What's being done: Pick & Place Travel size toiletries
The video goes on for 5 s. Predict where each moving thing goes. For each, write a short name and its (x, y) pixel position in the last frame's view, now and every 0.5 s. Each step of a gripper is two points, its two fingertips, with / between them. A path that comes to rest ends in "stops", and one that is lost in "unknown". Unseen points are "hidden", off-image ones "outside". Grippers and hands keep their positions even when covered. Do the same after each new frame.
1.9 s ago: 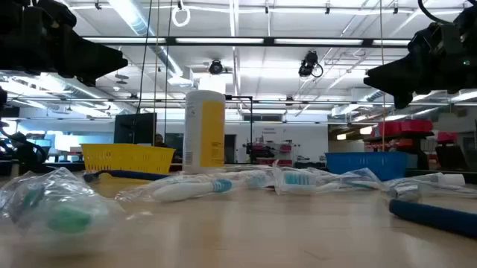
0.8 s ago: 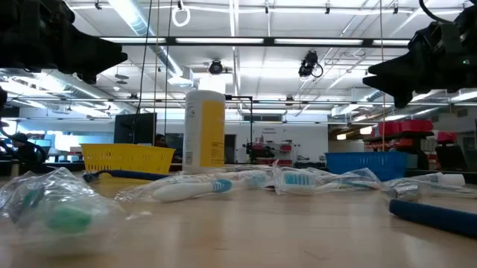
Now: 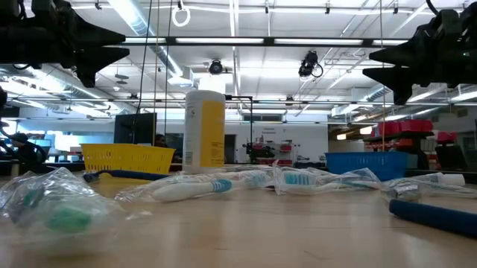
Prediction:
dark blue disposable razor: (127, 176) (127, 176) (127, 176) (127, 176) (127, 176) (127, 176) (127, 176) (136, 160) (123, 101) hidden hidden
robot's left gripper: (130, 54)/(126, 41) (144, 42)/(141, 28) (170, 50)/(169, 40) (172, 94)/(170, 83) (149, 155)/(146, 153) (135, 173)/(132, 174) (124, 184)/(121, 186) (131, 171)/(130, 172) (127, 101)/(129, 98) outside outside
robot's right gripper: (368, 60)/(362, 74) (363, 66)/(361, 78) (359, 20)/(348, 40) (315, 80)/(311, 92) (309, 104)/(307, 115) (308, 102)/(306, 112) (307, 98)/(304, 109) (305, 101)/(304, 110) (296, 76)/(296, 85) (295, 59)/(294, 66) (296, 40)/(296, 47)

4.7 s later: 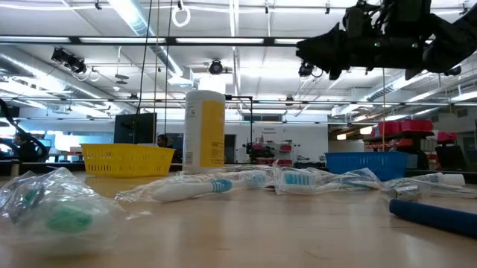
small white tube: (181, 179) (181, 179) (181, 179) (181, 179) (181, 179) (181, 179) (181, 179) (181, 179) (181, 179) (173, 170) (161, 154)
robot's left gripper: outside outside outside outside outside (117, 55)/(115, 50) (188, 90)/(180, 86) (197, 135)/(182, 134) (204, 162)/(183, 166) (200, 190)/(178, 196) (176, 177)/(171, 178)
robot's right gripper: (296, 45)/(295, 53) (296, 40)/(296, 47) (296, 39)/(296, 46) (296, 39)/(296, 46) (296, 39)/(296, 46) (296, 38)/(294, 48) (307, 74)/(299, 87) (319, 74)/(308, 88) stops

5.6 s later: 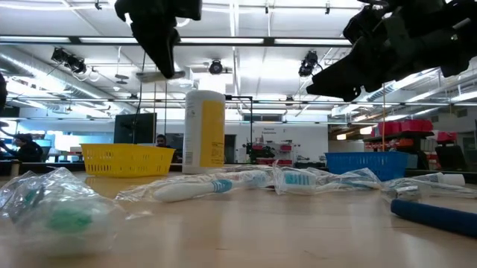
small white tube: (160, 76) (154, 80) (142, 103) hidden hidden hidden hidden hidden hidden hidden hidden
wrapped red toothbrush: (247, 173) (247, 173) (247, 173) (247, 173) (247, 173) (247, 173) (247, 173) (247, 173) (247, 173) (246, 174) (259, 151)
robot's left gripper: (171, 79)/(170, 78) (163, 84)/(163, 83) (140, 132)/(141, 132) (126, 158)/(127, 159) (147, 139)/(149, 139) (180, 87)/(181, 83) (197, 67)/(199, 63) (207, 70)/(209, 66) stops
robot's right gripper: (313, 81)/(307, 91) (314, 81)/(307, 92) (314, 81)/(307, 92) (314, 80)/(307, 91) (314, 80)/(307, 92) (314, 80)/(307, 91) (307, 81)/(304, 93) (252, 114)/(258, 121) (243, 165)/(254, 165) (247, 181)/(253, 180) (249, 178)/(250, 178)

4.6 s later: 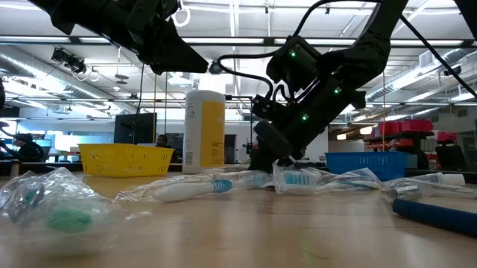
wrapped red toothbrush: (246, 174) (263, 145) (283, 117) (357, 113) (391, 132) (381, 142) (382, 145) (383, 147) stops
robot's right gripper: (247, 180)/(252, 179) (249, 171)/(250, 171) (294, 118)/(295, 118) (377, 106)/(378, 106) (400, 136)/(401, 136) (382, 145)/(384, 145) (375, 144)/(380, 143) (365, 108)/(365, 118) (417, 140)/(408, 146) (446, 180)/(433, 179) (444, 187)/(432, 186)

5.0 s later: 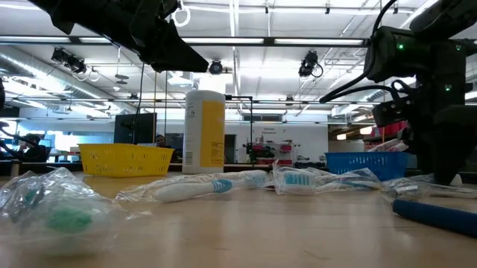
white toothpaste tube: (432, 180) (432, 151) (432, 133) hidden hidden hidden hidden hidden hidden hidden hidden
robot's left gripper: (207, 69)/(209, 66) (207, 69)/(209, 66) (207, 70)/(209, 66) (207, 70)/(209, 66) (207, 70)/(209, 66) (207, 70)/(209, 66) (207, 71)/(209, 66) (208, 68)/(209, 62) (208, 65)/(208, 56) (216, 48)/(215, 34) (220, 55)/(221, 43)
robot's right gripper: (444, 187)/(432, 186) (448, 173)/(441, 174) outside outside outside outside outside (388, 93)/(372, 97) (358, 114)/(345, 117) (380, 112)/(343, 121) (467, 90)/(377, 101)

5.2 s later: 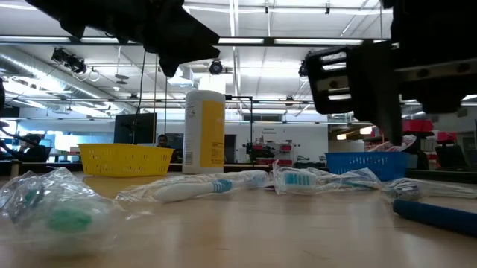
blue razor with clear cap: (438, 217) (438, 217) (438, 217) (422, 211) (402, 204) (306, 116) (295, 39) (303, 14) (273, 22) (246, 24) (241, 24)
wrapped dark-bristled toothbrush: (431, 191) (431, 191) (431, 191) (426, 191) (419, 191) (409, 190) stops
robot's left gripper: (220, 54)/(220, 41) (219, 56)/(219, 42) (219, 56)/(219, 43) (219, 57)/(218, 44) (219, 57)/(218, 44) (219, 57)/(219, 43) (220, 54)/(219, 43) (226, 36)/(226, 27) (229, 25)/(230, 15) stops
robot's right gripper: outside/(400, 134) outside/(433, 185) outside/(462, 237) outside/(472, 240) (440, 226)/(414, 220) (311, 125)/(301, 121) (302, 35)/(300, 32) (298, 9)/(298, 11) (268, 17)/(267, 20) (239, 19)/(239, 22) (237, 21)/(238, 24)

